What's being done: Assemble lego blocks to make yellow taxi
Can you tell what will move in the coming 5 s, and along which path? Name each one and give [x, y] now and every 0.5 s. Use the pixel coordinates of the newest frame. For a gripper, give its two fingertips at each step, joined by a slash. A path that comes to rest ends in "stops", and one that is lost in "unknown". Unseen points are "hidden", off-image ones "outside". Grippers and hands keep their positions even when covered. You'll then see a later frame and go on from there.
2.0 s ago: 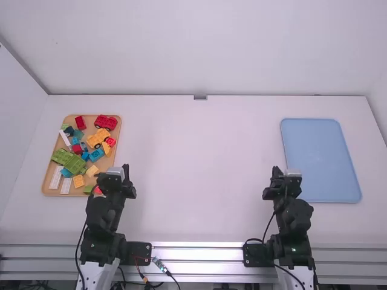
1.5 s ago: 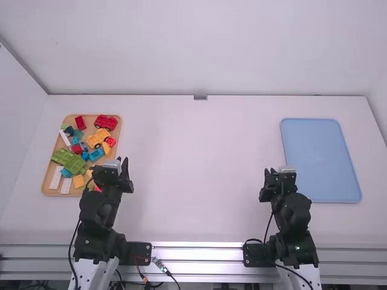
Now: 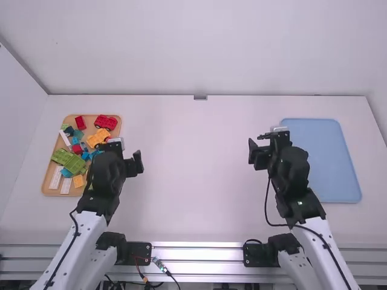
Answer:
robot's left gripper: [115, 155]/[139, 152] [112, 152]/[138, 147] [104, 152]/[131, 146] [87, 147]/[114, 139] [77, 136]/[102, 130] [75, 127]/[100, 130] [78, 132]/[99, 140] [82, 139]/[100, 148] [80, 134]/[97, 143] [91, 131]/[106, 143] [83, 136]/[100, 146]
robot's right gripper: [250, 139]/[273, 136] [243, 145]/[270, 141] [242, 146]/[269, 142] [242, 146]/[269, 143] [240, 144]/[266, 141] [240, 141]/[267, 138] stops

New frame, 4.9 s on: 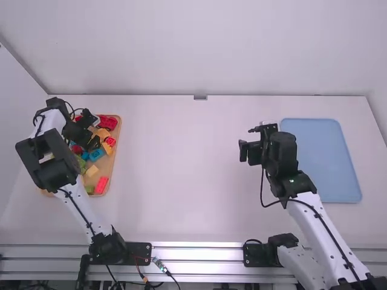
yellow lego car base: [99, 138] [99, 138] [99, 138] [99, 138] [99, 138] [99, 137] [99, 132] [98, 126] [107, 121] [152, 117] [168, 132]
robot's left gripper: [83, 136]/[99, 146] [87, 136]/[102, 147] [86, 135]/[102, 146] [87, 137]/[103, 147] [90, 140]/[103, 148] [91, 140]/[102, 146] [92, 140]/[101, 145] [88, 137]/[98, 142] [95, 122]/[104, 129] [143, 115]/[149, 124] [162, 130]/[166, 140]

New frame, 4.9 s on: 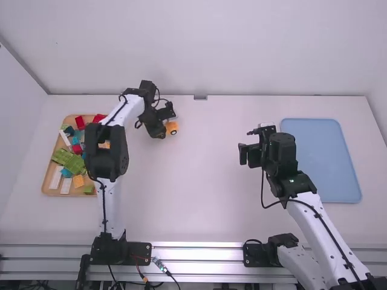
yellow lego car base: [167, 129] [174, 144] [187, 159] stops
robot's left gripper: [158, 126]/[163, 136] [167, 138]/[170, 150] [181, 151]/[181, 163] [182, 154]/[182, 166] [181, 151]/[182, 165] [181, 151]/[182, 171] [175, 129]/[181, 150] [112, 101]/[134, 110] [89, 136]/[113, 132] [79, 151]/[106, 145] [73, 168]/[96, 155]

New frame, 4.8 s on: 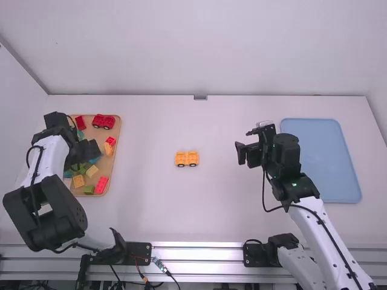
robot's left gripper: [72, 165]/[98, 154] [78, 174]/[101, 161] [85, 174]/[108, 165] [87, 167]/[110, 165] [85, 159]/[107, 165] [88, 161]/[108, 170] [83, 154]/[103, 162] [93, 160]/[108, 166] [96, 165]/[105, 169] [88, 162]/[101, 167] [87, 169]/[99, 173]
robot's right gripper: [236, 143]/[262, 136] [230, 144]/[255, 135] [230, 144]/[256, 136] [231, 143]/[256, 134] [231, 141]/[256, 132] [231, 138]/[258, 128] [229, 133]/[254, 124] stops

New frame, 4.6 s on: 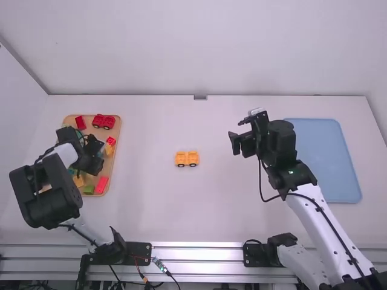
robot's left gripper: [89, 164]/[101, 168] [88, 169]/[100, 173] [90, 166]/[102, 171] [94, 168]/[102, 172] [96, 169]/[100, 171] [99, 159]/[103, 161] [126, 141]/[129, 145] [155, 145]/[156, 151] [159, 153]/[159, 158] [161, 155]/[162, 160] [162, 159]/[162, 164]

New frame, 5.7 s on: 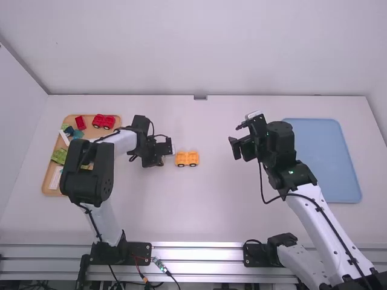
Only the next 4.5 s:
robot's left gripper: [162, 158]/[162, 163] [161, 153]/[163, 169] [159, 149]/[161, 169] [157, 138]/[161, 159] [160, 144]/[163, 168] [154, 144]/[157, 167] [147, 141]/[156, 161] [149, 141]/[156, 163] [157, 143]/[159, 165] [159, 146]/[160, 167]
robot's right gripper: [230, 138]/[255, 127] [230, 138]/[255, 126] [230, 139]/[255, 127] [228, 146]/[250, 129] [225, 153]/[238, 132] [215, 156]/[223, 136] [212, 154]/[220, 133] [211, 155]/[218, 133] stops

